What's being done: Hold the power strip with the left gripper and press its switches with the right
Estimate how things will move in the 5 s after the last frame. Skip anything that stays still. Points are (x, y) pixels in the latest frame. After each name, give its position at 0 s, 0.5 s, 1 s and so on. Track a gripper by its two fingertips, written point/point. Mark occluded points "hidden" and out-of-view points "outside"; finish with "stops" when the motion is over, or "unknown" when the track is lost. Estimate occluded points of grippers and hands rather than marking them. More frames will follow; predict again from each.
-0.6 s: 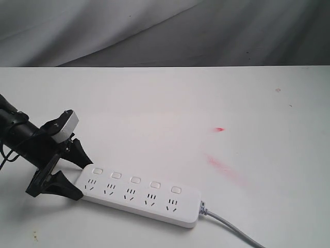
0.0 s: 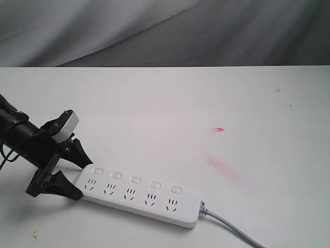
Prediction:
robot's left gripper: (90, 169)/(80, 196) (90, 169)/(80, 196) (90, 169)/(80, 196) (90, 169)/(80, 196) (90, 169)/(80, 196) (90, 169)/(80, 196) (90, 169)/(80, 196) (92, 163)/(79, 200) (11, 43)/(18, 77) outside outside

